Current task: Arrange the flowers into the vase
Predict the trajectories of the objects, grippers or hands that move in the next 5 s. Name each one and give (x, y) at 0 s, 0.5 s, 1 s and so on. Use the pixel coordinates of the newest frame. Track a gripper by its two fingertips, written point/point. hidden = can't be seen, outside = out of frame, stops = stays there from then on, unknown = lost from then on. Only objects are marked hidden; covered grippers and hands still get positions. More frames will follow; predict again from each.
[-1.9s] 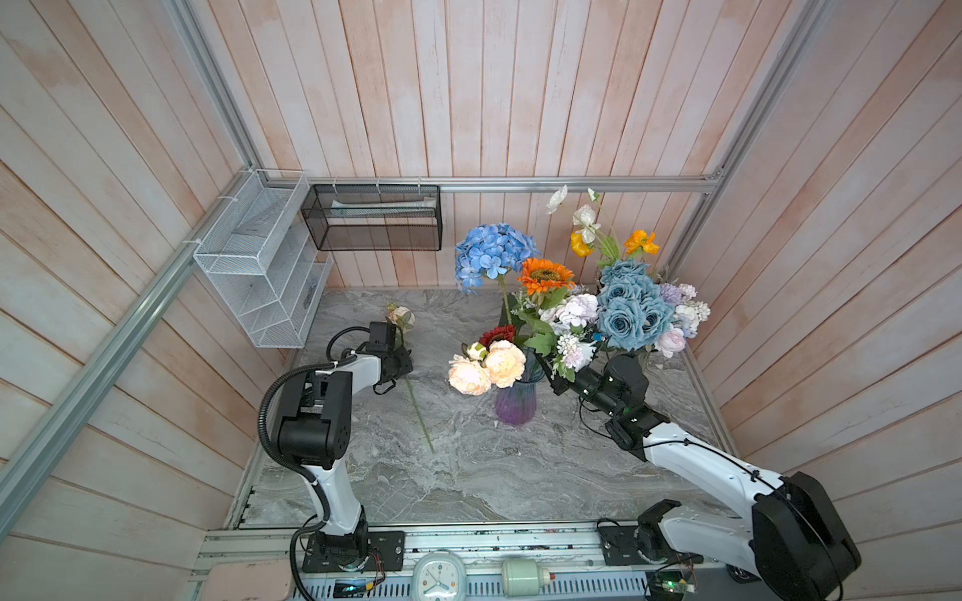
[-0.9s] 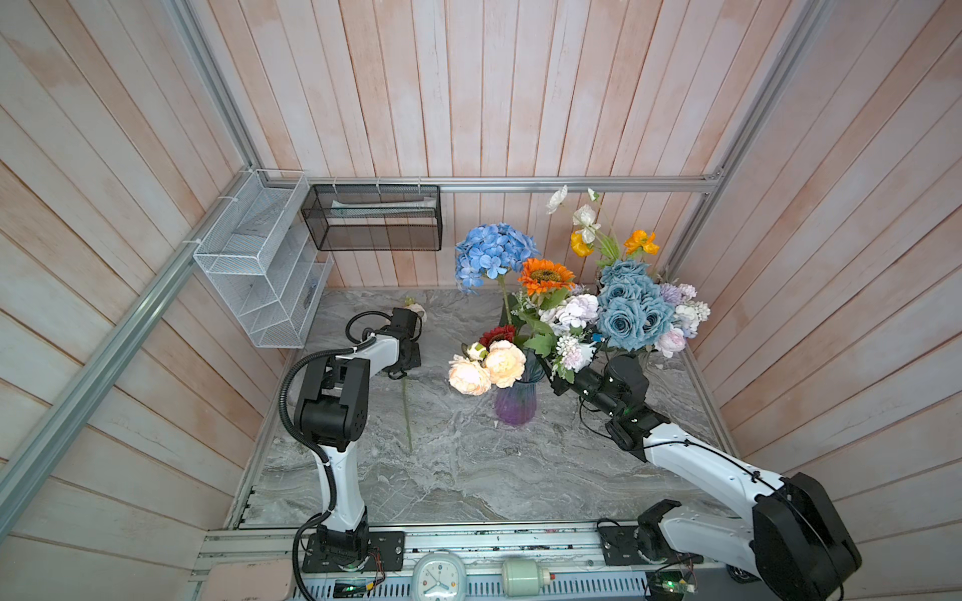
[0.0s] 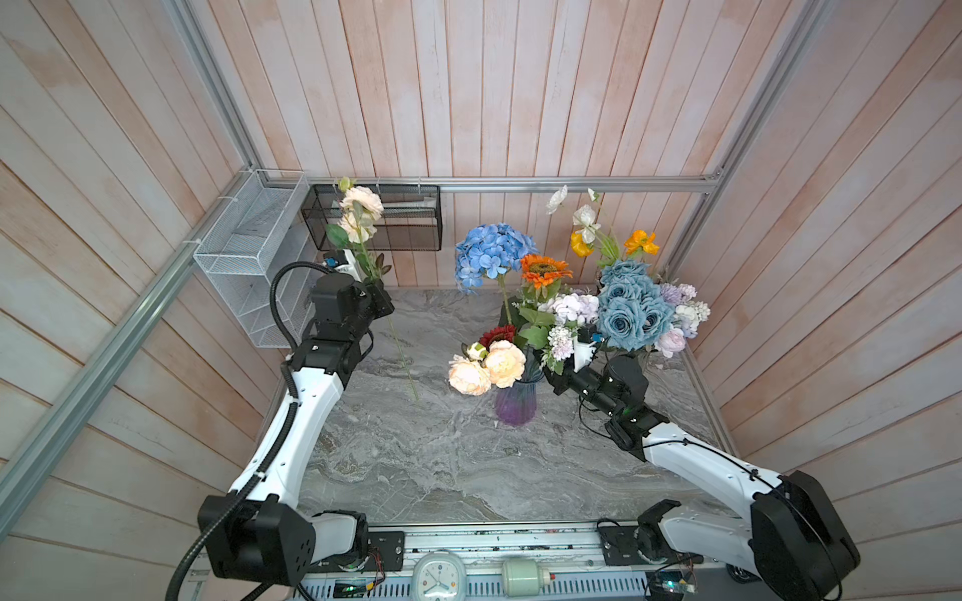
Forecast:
long-stemmed cream rose spray: (361, 246) (351, 189) (359, 144) (394, 111) (483, 135) (537, 190) (574, 251) (574, 292) (574, 336) stops
robot's left gripper: (380, 284)/(381, 283) (362, 220)/(364, 220) (399, 209)/(400, 209) (428, 166)/(429, 166) (519, 203)/(519, 204) (571, 261)/(572, 263) (565, 288)/(566, 289) (560, 315)/(561, 317) (552, 333)/(560, 341) (549, 323)/(568, 342) (546, 316)/(569, 340)

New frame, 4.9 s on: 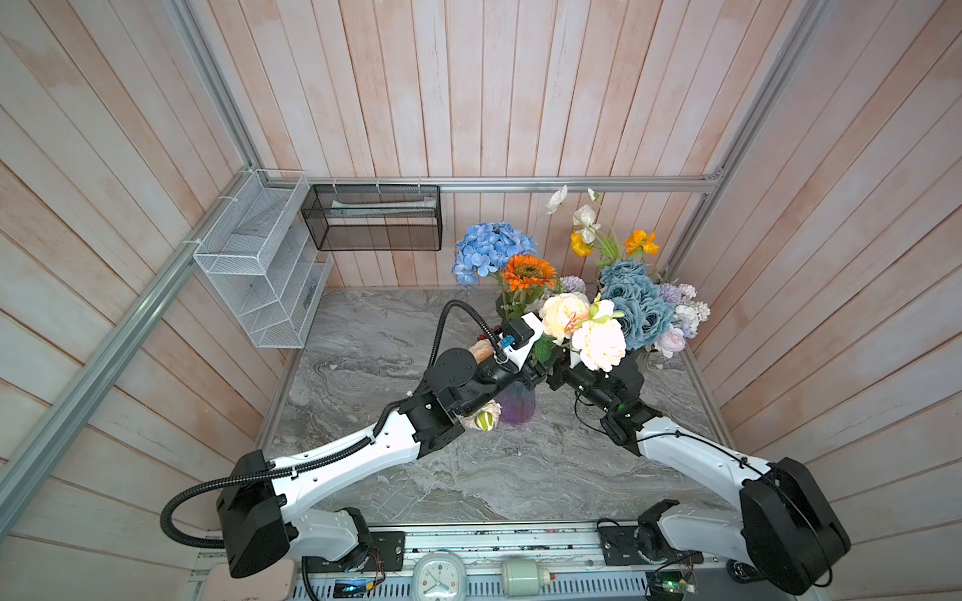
long-stemmed cream rose spray: (573, 338) (569, 329) (561, 317) (551, 309) (544, 314) (541, 321) (542, 340) (544, 354) (539, 356) (538, 359) (539, 365)
robot's left gripper: (547, 315)/(569, 339) (526, 303)/(562, 334) (515, 290)/(555, 324) (506, 285)/(543, 318) (511, 295)/(544, 327) (500, 289)/(537, 323) (494, 314)/(527, 349) (465, 289)/(506, 320) (419, 272)/(467, 287) (410, 286)/(454, 292) (411, 290)/(453, 294)
robot's right gripper: (533, 345)/(536, 343) (533, 345)/(536, 343) (533, 345)/(536, 343) (533, 345)/(536, 343) (533, 345)/(536, 343) (533, 346)/(537, 344) (534, 349)/(539, 345) (535, 350)/(541, 347) (530, 351)/(538, 347) (529, 363)/(544, 354) (545, 379)/(559, 371)

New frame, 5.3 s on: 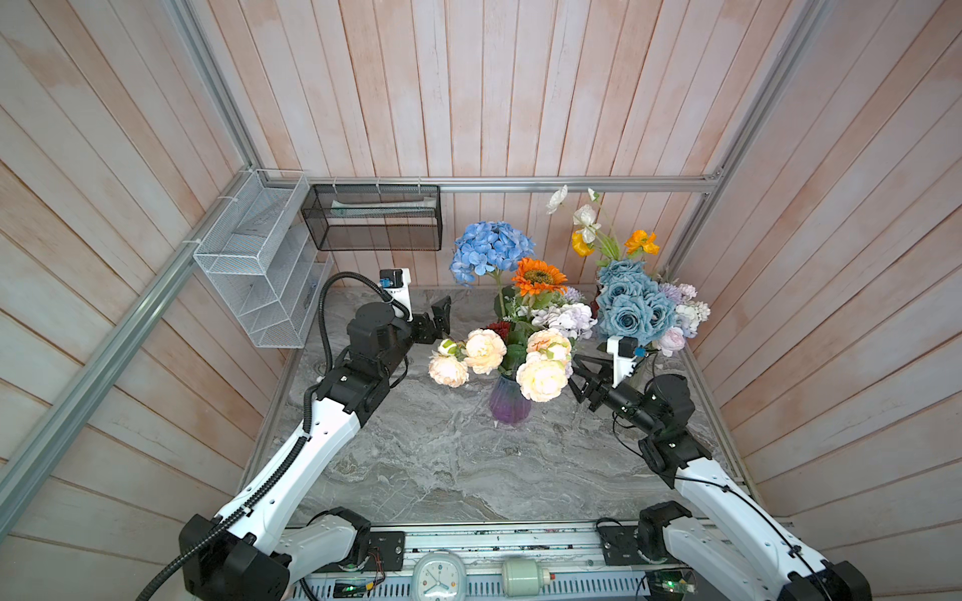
long-stemmed cream rose spray: (540, 365) (536, 365) (531, 365) (510, 366) (510, 370) (509, 369) (507, 367) (505, 365) (500, 357) (487, 330) (486, 316)
purple glass vase: (511, 395) (511, 395) (511, 395) (511, 395) (511, 395) (511, 395) (510, 394) (509, 393) (508, 390) (506, 378) (503, 355)
robot's left gripper: (409, 298)/(449, 300) (410, 300)/(449, 301) (408, 300)/(447, 299) (408, 300)/(447, 299) (408, 301)/(447, 300) (407, 302)/(445, 299) (393, 320)/(428, 313) (386, 330)/(419, 321) (381, 328)/(414, 318) stops
robot's right gripper: (561, 366)/(574, 358) (556, 354)/(566, 345) (541, 347)/(546, 341) (532, 356)/(536, 351) (540, 365)/(551, 354) (540, 395)/(562, 377) (521, 402)/(545, 383) (505, 383)/(529, 362) (499, 375)/(519, 358) (497, 356)/(515, 343) (494, 334)/(511, 322)

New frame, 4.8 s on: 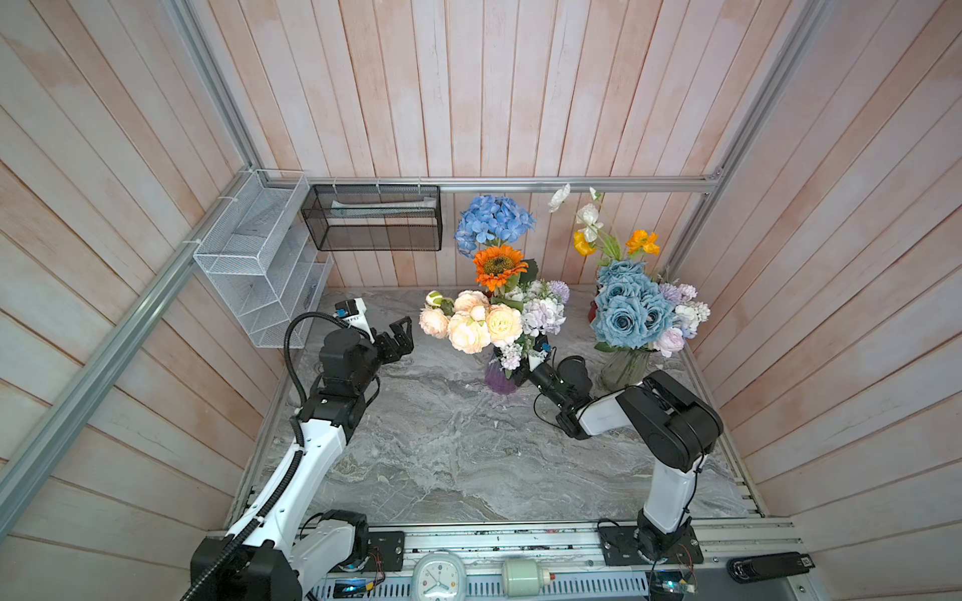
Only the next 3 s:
long-stemmed cream rose spray: (487, 329) (484, 296) stops
purple glass vase: (504, 365) (502, 339) stops
robot's left gripper: (376, 329)/(409, 320) (375, 329)/(408, 320) (374, 329)/(408, 320) (370, 351)/(404, 340) (352, 377)/(389, 366) stops
robot's right gripper: (495, 349)/(513, 335) (492, 317)/(509, 305) (488, 328)/(513, 310) (509, 352)/(534, 336) (584, 363)/(620, 358) (596, 371)/(632, 368) (601, 362)/(638, 361)

